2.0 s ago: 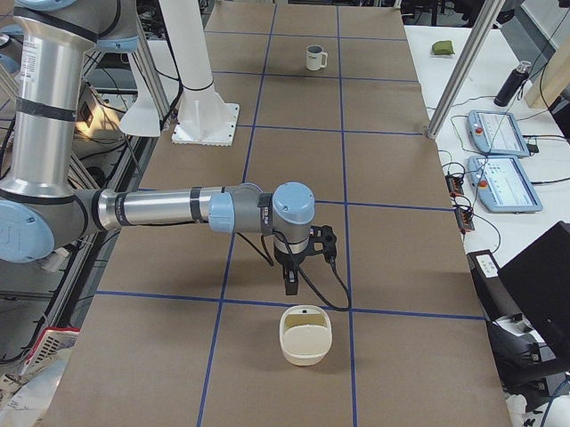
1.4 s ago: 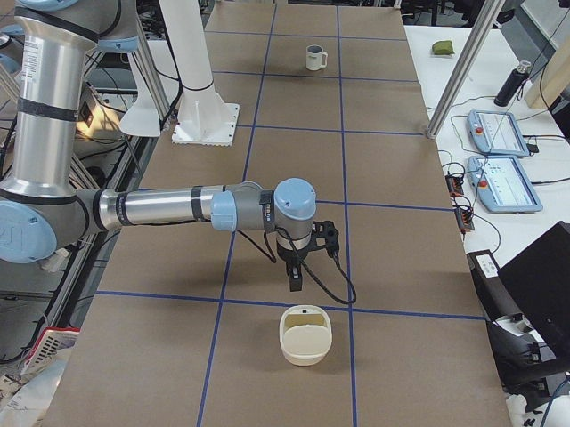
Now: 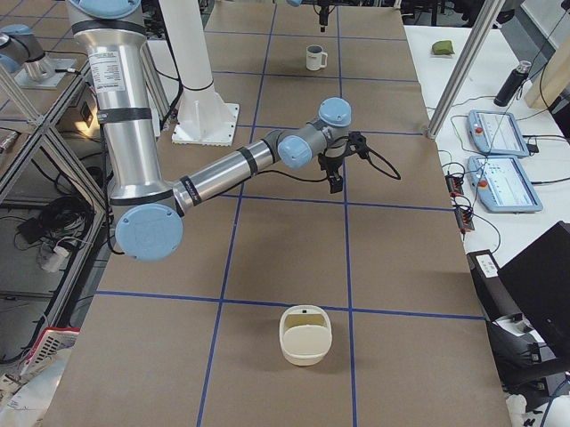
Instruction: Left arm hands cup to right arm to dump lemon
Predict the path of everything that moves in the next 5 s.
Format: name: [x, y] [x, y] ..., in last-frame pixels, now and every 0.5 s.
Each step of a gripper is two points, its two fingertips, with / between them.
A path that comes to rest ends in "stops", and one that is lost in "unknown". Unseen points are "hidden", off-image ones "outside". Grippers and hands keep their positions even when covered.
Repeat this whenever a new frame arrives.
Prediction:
white mug: [315, 58] [313, 59] [312, 61] [312, 61] [312, 61] [314, 60] [322, 58] [331, 55] [338, 58] [344, 61] [344, 64]
robot's left gripper: [326, 25]/[323, 31] [322, 43]/[321, 50] [319, 45]/[319, 52] [317, 46]/[317, 52] [313, 51]/[312, 56] [312, 55]/[312, 55] [313, 49]/[313, 49] [325, 49]/[325, 49] [337, 51]/[338, 51] [339, 57]/[339, 57] [336, 59]/[337, 59]
robot's right gripper: [324, 173]/[334, 194] [323, 164]/[332, 185] [323, 163]/[332, 184] [323, 163]/[332, 184] [323, 163]/[332, 184] [323, 163]/[332, 183] [331, 152]/[343, 171] [341, 140]/[357, 155] [347, 111]/[363, 120] [339, 91]/[355, 99] [331, 82]/[346, 88]

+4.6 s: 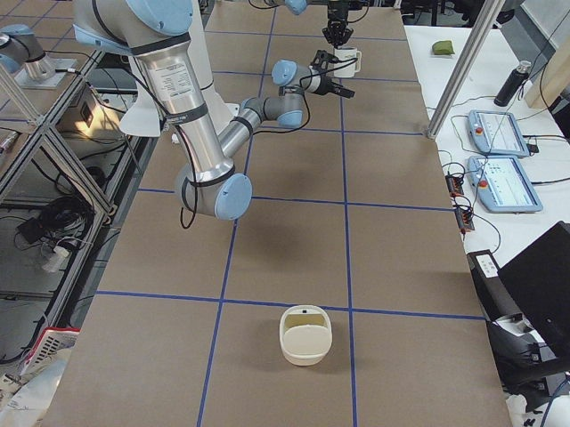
white mug: [346, 62] [343, 64] [341, 66] [338, 68] [335, 69] [335, 72] [335, 75] [335, 77] [346, 89] [362, 103] [378, 118]
robot's left gripper: [338, 58]/[339, 58] [336, 60]/[336, 60] [332, 62]/[333, 62] [329, 64]/[330, 64] [326, 65]/[327, 65] [325, 66]/[325, 66] [323, 65]/[327, 66] [327, 44]/[342, 46] [329, 38]/[339, 41] [330, 27]/[330, 32] [332, 11]/[327, 18]
robot's right gripper: [337, 88]/[354, 95] [329, 81]/[345, 87] [327, 79]/[343, 84] [327, 79]/[343, 83] [327, 78]/[343, 83] [327, 78]/[342, 82] [326, 78]/[340, 82] [325, 83]/[338, 88] [337, 90]/[350, 98] [357, 102]/[370, 113] [367, 123]/[381, 137]

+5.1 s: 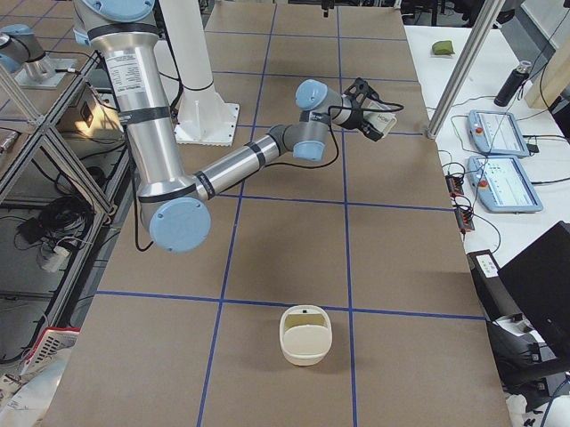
white mug: [380, 120] [356, 152] [331, 183] [319, 208] [311, 231] [305, 251] [305, 258] [305, 262] [305, 267] [306, 272] [316, 254]
yellow lemon: hidden hidden hidden hidden hidden [302, 251] hidden hidden hidden [305, 304] hidden
robot's right gripper: [367, 127]/[380, 141] [358, 155]/[371, 174] [327, 176]/[336, 201] [303, 207]/[307, 236] [302, 222]/[300, 250] [309, 226]/[303, 249] [309, 245]/[302, 260] [313, 253]/[305, 259] [317, 261]/[308, 258] [317, 264]/[309, 254] [326, 248]/[317, 242]

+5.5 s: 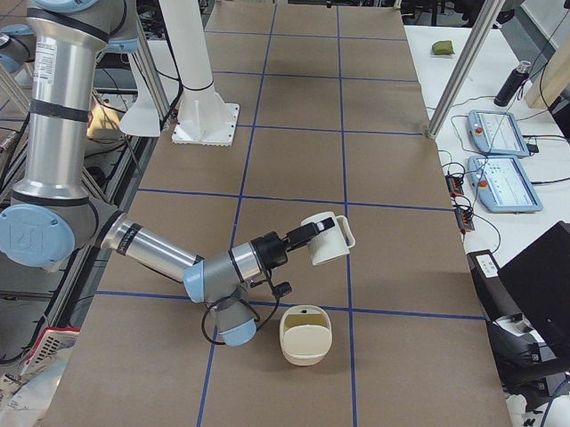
white mug: [327, 238] [338, 212] [349, 186] [360, 160] [370, 141] [376, 121] [364, 97] [355, 84] [350, 80] [346, 77] [345, 77]
robot's left gripper: [336, 2]/[329, 10] [334, 3]/[328, 10] [333, 5]/[328, 11] [336, 3]/[335, 6] [334, 13]/[338, 14] [332, 23]/[339, 25] [333, 39]/[341, 43] [337, 47]/[348, 51] [340, 53]/[352, 56] [338, 59]/[347, 62] [338, 64]/[342, 65]
robot's right gripper: [336, 213]/[330, 224] [340, 177]/[339, 202] [341, 156]/[346, 182] [349, 150]/[360, 172] [364, 133]/[380, 152] [364, 125]/[380, 138] [359, 106]/[373, 116] [344, 85]/[354, 93] [340, 85]/[351, 91] stops

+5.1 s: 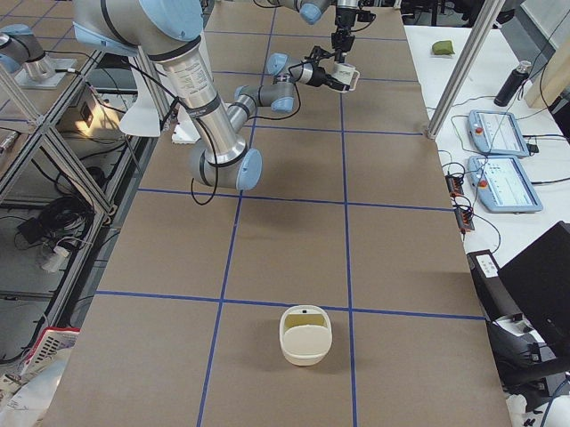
white mug: [345, 77] [344, 76] [344, 76] [343, 76] [342, 77] [343, 75] [345, 71] [348, 67] [343, 58] [336, 51] [329, 50]
robot's left gripper: [338, 64]/[342, 65] [337, 66]/[340, 67] [337, 69]/[338, 69] [337, 69]/[338, 70] [338, 70]/[339, 70] [339, 70]/[340, 70] [343, 71]/[343, 71] [346, 67]/[346, 67] [342, 56]/[342, 56] [336, 41]/[336, 42] [327, 39]/[327, 39]
robot's right gripper: [338, 82]/[348, 88] [338, 81]/[348, 87] [337, 81]/[348, 87] [335, 79]/[347, 85] [329, 72]/[341, 78] [325, 66]/[338, 73] [334, 72]/[346, 79] [352, 89]/[365, 100] [356, 115]/[366, 129] [353, 136]/[360, 154] [356, 164]/[366, 184]

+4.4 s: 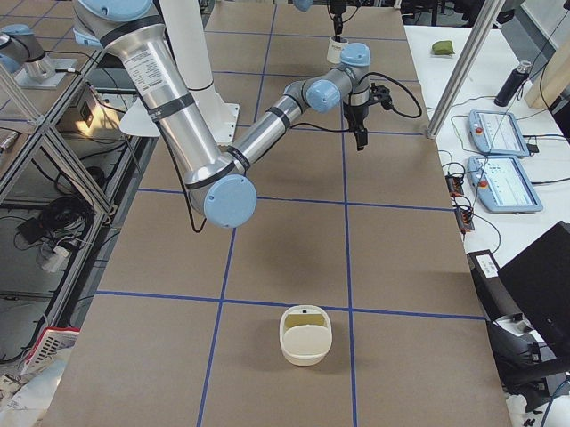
white mug: [338, 51] [331, 50] [325, 50] stops
robot's left gripper: [339, 45]/[339, 45] [329, 38]/[329, 39] [327, 41]/[327, 41] [330, 37]/[328, 41] [333, 19]/[331, 27] outside/[325, 2] outside outside stops
robot's right gripper: [353, 130]/[361, 147] [355, 155]/[363, 174] [356, 184]/[368, 207] [353, 198]/[363, 223] [340, 220]/[348, 247] [331, 233]/[340, 260] [328, 237]/[335, 264] [323, 241]/[330, 269] [314, 257]/[320, 286] [306, 267]/[311, 297] [306, 267]/[310, 297]

